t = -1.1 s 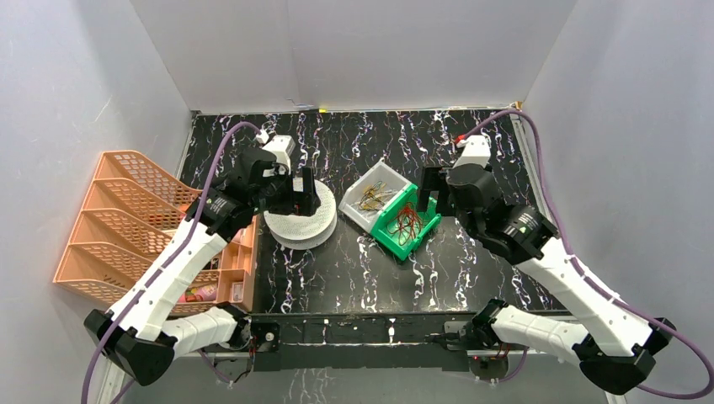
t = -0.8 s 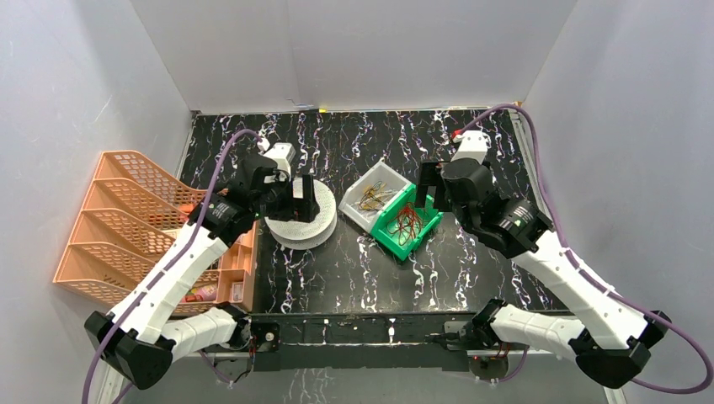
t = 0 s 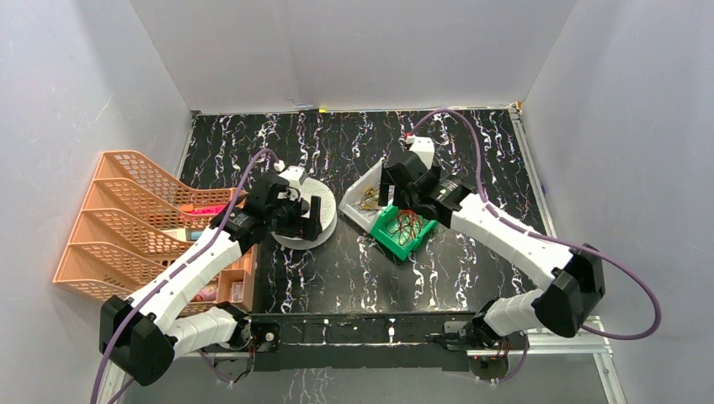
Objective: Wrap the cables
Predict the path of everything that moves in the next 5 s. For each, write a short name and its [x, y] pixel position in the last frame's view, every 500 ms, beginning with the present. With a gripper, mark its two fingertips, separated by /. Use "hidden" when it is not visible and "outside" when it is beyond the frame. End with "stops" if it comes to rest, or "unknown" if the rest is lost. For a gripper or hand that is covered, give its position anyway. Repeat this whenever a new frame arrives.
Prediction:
white bin with yellow cables: [375, 196] [375, 196] [375, 196] [384, 194] [394, 192] [403, 189] stops
green bin: [406, 222] [406, 222] [406, 222] [419, 212] [433, 200] [447, 188] stops
thin red cable: [408, 223] [408, 223] [408, 223] [420, 213] [433, 202] [445, 191] stops
robot's left gripper: [290, 223]/[321, 229] [287, 218]/[319, 225] [287, 218]/[319, 225] [287, 219]/[319, 226] [287, 219]/[319, 226] [287, 219]/[319, 226] [286, 219]/[318, 226] [286, 220]/[318, 226] [292, 207]/[325, 212] [296, 207]/[328, 211] [305, 211]/[336, 216]
robot's right gripper: [386, 195]/[417, 197] [383, 193]/[405, 203] [381, 201]/[398, 210] [390, 205]/[397, 209] [409, 195]/[416, 197] [419, 189]/[426, 188] [423, 185]/[430, 185] [416, 185]/[433, 184] [419, 173]/[446, 174] [420, 185]/[450, 186] [419, 192]/[449, 192]

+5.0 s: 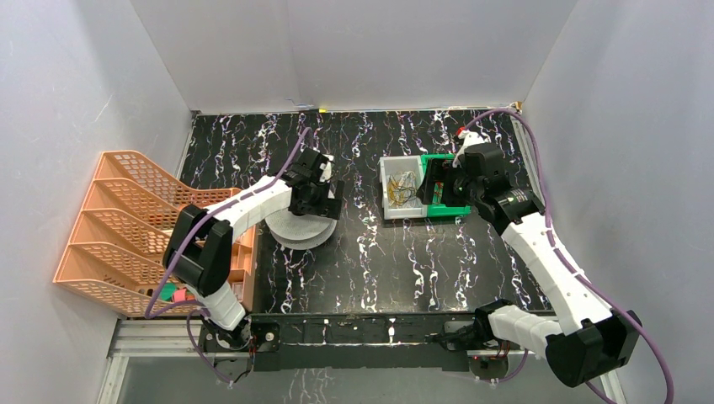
white round spool: [301, 214] [316, 213] [328, 214] [338, 215] stops
thin red cable: [444, 187] [444, 187] [444, 187] [444, 187] [444, 187] [444, 187] [444, 187] [444, 186] [450, 157] [452, 122] [449, 122]
robot's left gripper: [307, 213]/[338, 218] [326, 212]/[355, 220] [343, 216]/[372, 227] [334, 202]/[364, 215] [310, 212]/[341, 227] [309, 214]/[339, 230] [309, 214]/[339, 230] [308, 214]/[339, 230] [308, 214]/[339, 230] [307, 213]/[338, 229] [304, 210]/[335, 225]
robot's right gripper: [418, 192]/[448, 193] [420, 192]/[450, 193] [426, 192]/[458, 194] [423, 189]/[452, 191] [442, 172]/[462, 176] [437, 170]/[451, 175] [441, 178]/[441, 178] [451, 154]/[451, 154] [469, 102]/[469, 102] [479, 60]/[479, 60] [483, 70]/[483, 70]

